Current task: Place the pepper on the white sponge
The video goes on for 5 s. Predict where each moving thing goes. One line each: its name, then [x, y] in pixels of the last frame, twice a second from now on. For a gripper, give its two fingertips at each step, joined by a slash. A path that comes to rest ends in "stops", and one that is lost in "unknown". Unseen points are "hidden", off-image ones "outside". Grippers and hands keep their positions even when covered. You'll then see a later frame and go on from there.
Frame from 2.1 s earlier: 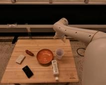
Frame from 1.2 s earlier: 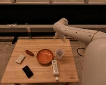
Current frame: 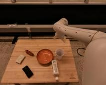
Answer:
robot's right gripper: [64, 43]/[53, 39] [60, 43]/[49, 41] [50, 46]/[38, 48] [41, 48]/[30, 53] [36, 50]/[26, 56] [34, 51]/[24, 57] [33, 51]/[24, 58] [32, 51]/[23, 58] stops

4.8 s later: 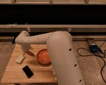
dark red pepper: [30, 53] [30, 53] [30, 53] [30, 53] [30, 53] [31, 53] [31, 55] [27, 56] [23, 57] [21, 57] [20, 58]
robot's right gripper: [32, 51]/[23, 58] [33, 50]/[24, 57] [32, 50]/[23, 57] [31, 50]/[23, 57] [31, 52]/[27, 55] [30, 54]/[30, 54] [30, 56]/[29, 56] [25, 58]/[25, 59] [20, 58]/[19, 59] [18, 59]/[17, 60] [18, 58]/[17, 61]

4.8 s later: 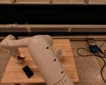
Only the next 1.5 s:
robot's right gripper: [17, 59]/[17, 60] [19, 57]/[15, 63] [21, 55]/[14, 64] [21, 54]/[15, 64]

